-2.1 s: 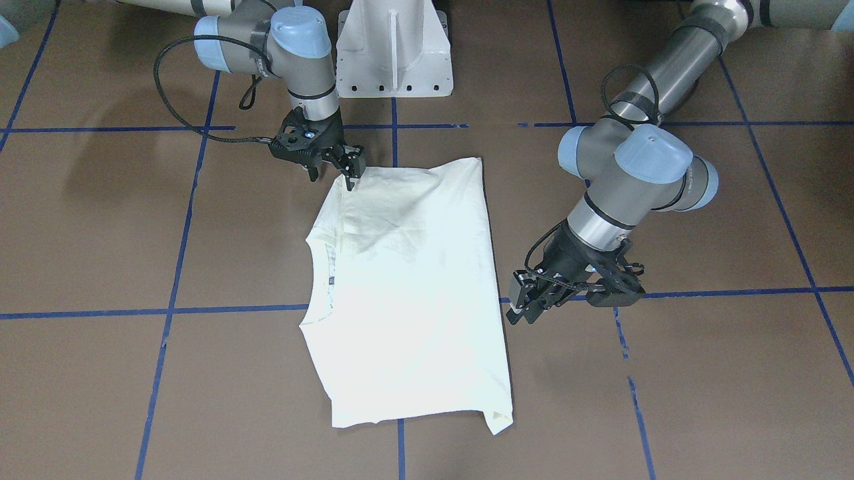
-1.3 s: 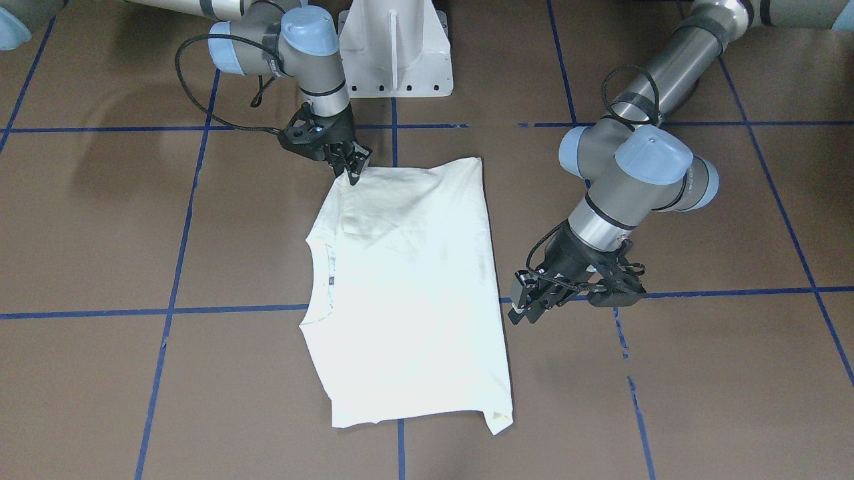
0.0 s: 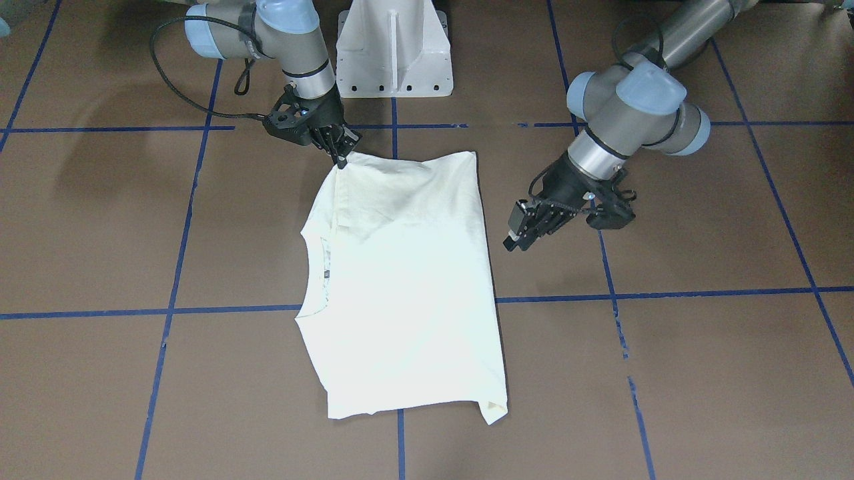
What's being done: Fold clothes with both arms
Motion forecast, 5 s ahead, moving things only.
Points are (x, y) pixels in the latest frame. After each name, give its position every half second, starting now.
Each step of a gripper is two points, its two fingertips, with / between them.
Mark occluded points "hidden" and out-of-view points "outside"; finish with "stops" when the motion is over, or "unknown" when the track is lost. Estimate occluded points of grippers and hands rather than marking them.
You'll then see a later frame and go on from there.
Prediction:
white T-shirt: (404, 284) (404, 283) (403, 282) (403, 281) (402, 280) (396, 258) (389, 229) (383, 211) (384, 231) (384, 250) (384, 257)
robot's left gripper: (514, 218)/(502, 218) (483, 163)/(472, 164) (470, 157)/(457, 158) (476, 159)/(460, 162) (468, 159)/(457, 161) (458, 148)/(457, 148) (472, 119)/(471, 119) (455, 91)/(454, 91) (446, 164)/(445, 164) (457, 249)/(456, 250) (454, 277)/(453, 277)
robot's right gripper: (341, 167)/(340, 167) (341, 166)/(340, 165) (341, 164)/(341, 164) (341, 163)/(341, 163) (338, 163)/(337, 163) (337, 159)/(336, 159) (327, 115)/(327, 115) (329, 89)/(329, 89) (312, 158)/(311, 158) (307, 241)/(306, 241) (305, 273)/(304, 273)

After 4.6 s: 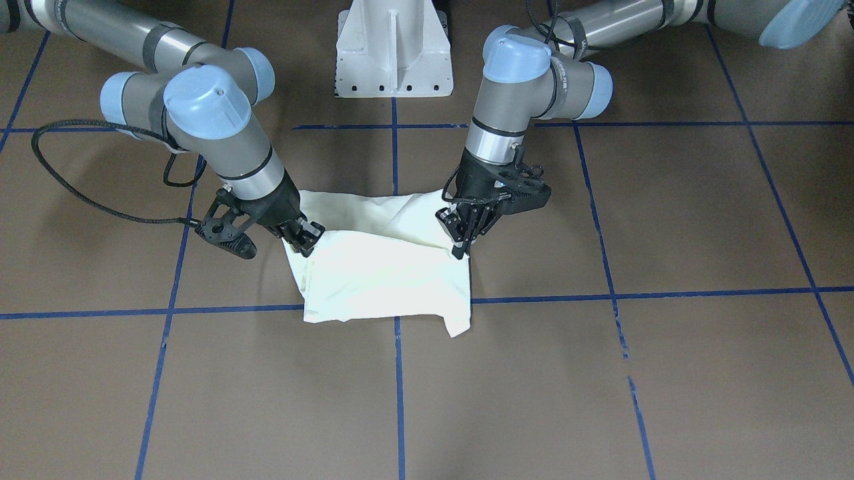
robot's left gripper: (458, 260)/(457, 260) (455, 281)/(453, 281) (477, 261)/(476, 261) (467, 255)/(466, 255) (452, 244)/(452, 244) (433, 212)/(433, 211) (434, 182)/(433, 181) (443, 161)/(443, 161) (421, 194)/(421, 194) (421, 205)/(421, 205) (445, 204)/(445, 204)
robot's right gripper: (308, 256)/(307, 255) (304, 275)/(303, 275) (303, 278)/(302, 277) (305, 278)/(304, 278) (305, 278)/(304, 278) (306, 278)/(305, 278) (308, 278)/(307, 278) (311, 280)/(308, 279) (324, 281)/(289, 269) (330, 274)/(287, 260) (330, 274)/(287, 259)

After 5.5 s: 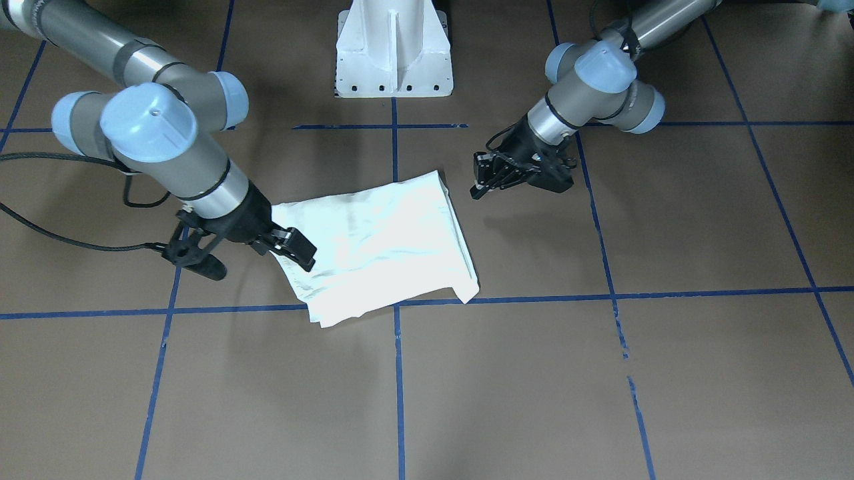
robot's left gripper: (471, 199)/(471, 199) (585, 202)/(585, 202) (808, 213)/(808, 213) outside outside outside/(844, 174) outside outside stops
robot's right gripper: (312, 269)/(269, 254) (185, 263)/(137, 256) outside outside outside outside outside outside outside stops

